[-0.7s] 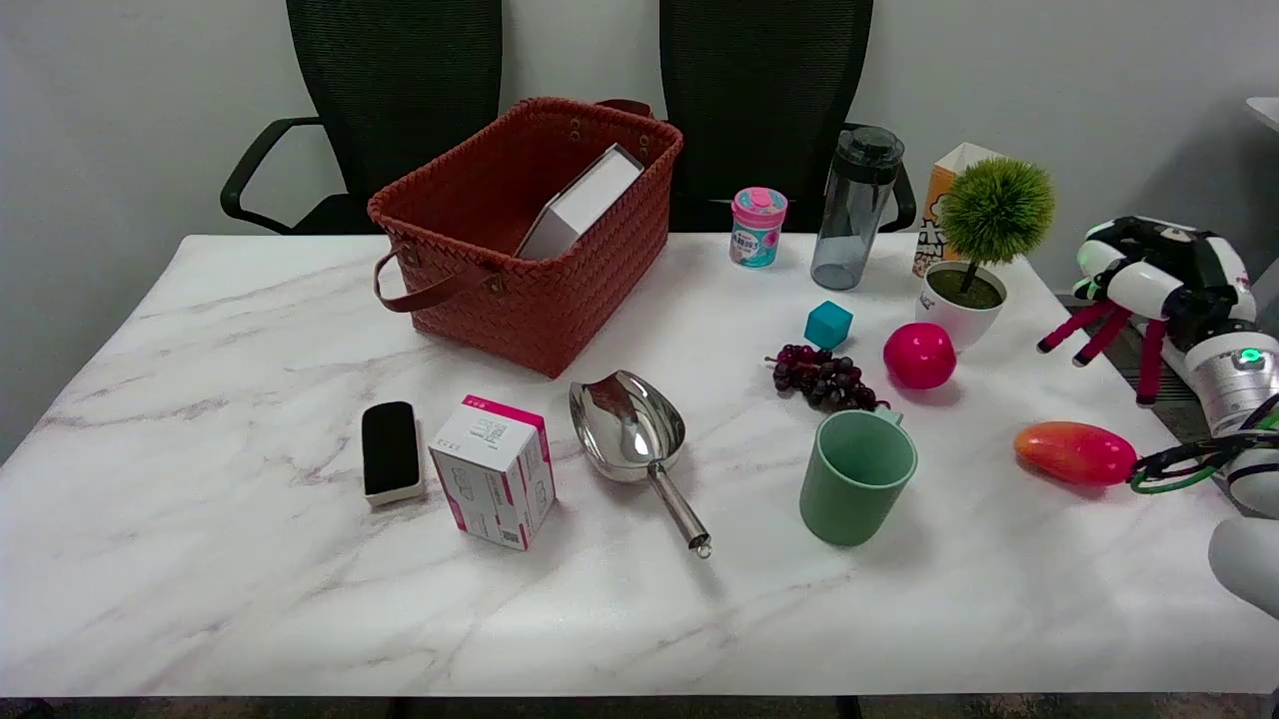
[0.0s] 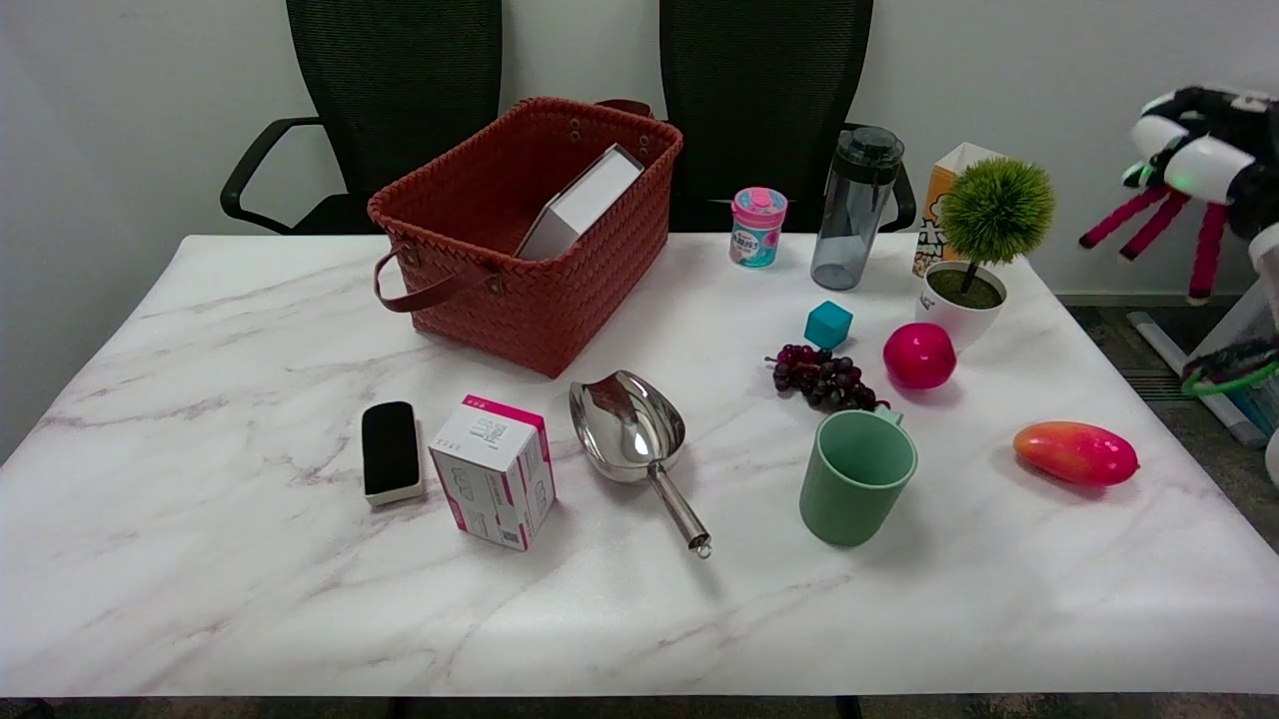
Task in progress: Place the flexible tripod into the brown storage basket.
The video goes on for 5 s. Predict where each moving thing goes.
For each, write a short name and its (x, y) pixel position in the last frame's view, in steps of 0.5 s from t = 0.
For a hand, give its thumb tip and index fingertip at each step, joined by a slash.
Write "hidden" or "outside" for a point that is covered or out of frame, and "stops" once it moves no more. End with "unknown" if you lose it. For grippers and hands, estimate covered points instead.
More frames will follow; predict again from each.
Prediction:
red flexible tripod: (1173, 216) (1054, 134) (935, 53) (777, 4) (583, 10) (466, 54) (437, 125) (446, 154) (471, 146) (482, 150) (489, 157)
white and black robot hand: (1131, 180)/(1149, 158) outside outside outside outside outside (367, 65)/(382, 114) (388, 88)/(399, 140) (424, 70)/(426, 122) (435, 66)/(444, 101) (439, 66)/(461, 79)

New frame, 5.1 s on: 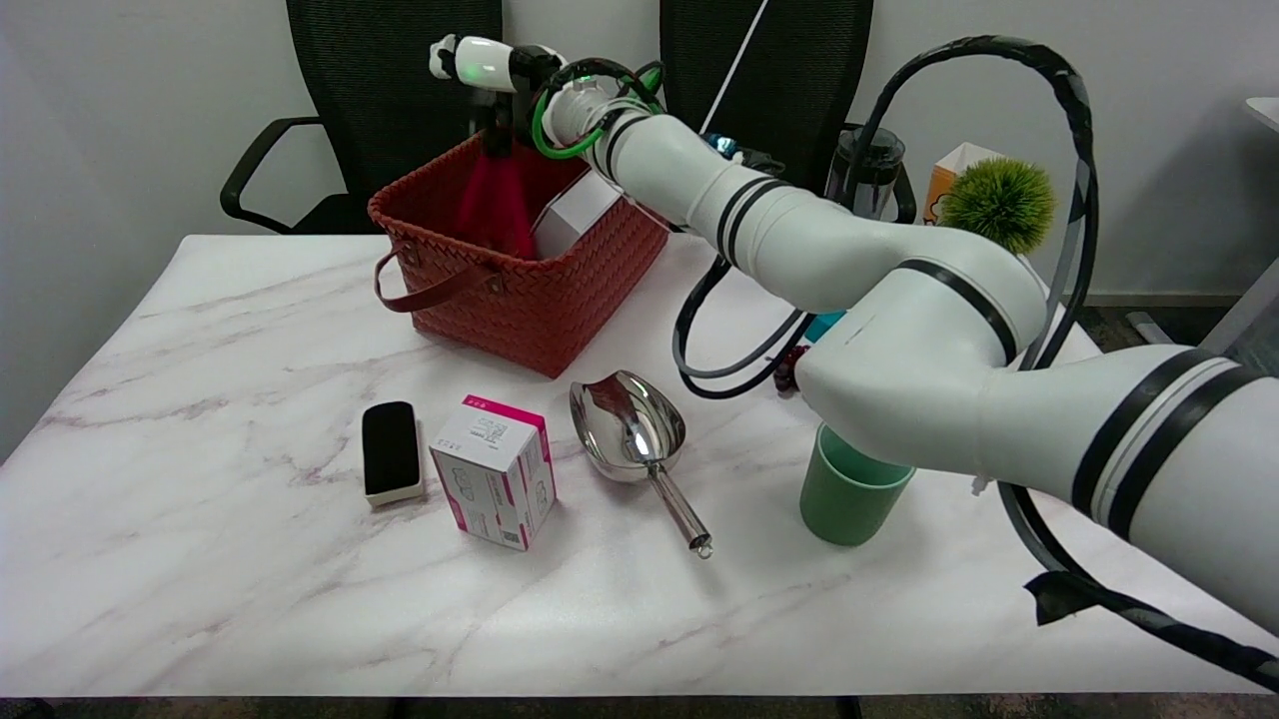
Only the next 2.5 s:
red flexible tripod: (496, 190) (506, 232) stops
white and black robot hand: (438, 62)/(460, 66) (434, 48)/(454, 48) (520, 30)/(537, 24) (639, 62)/(642, 34) (719, 82)/(709, 47) (783, 98)/(763, 58)

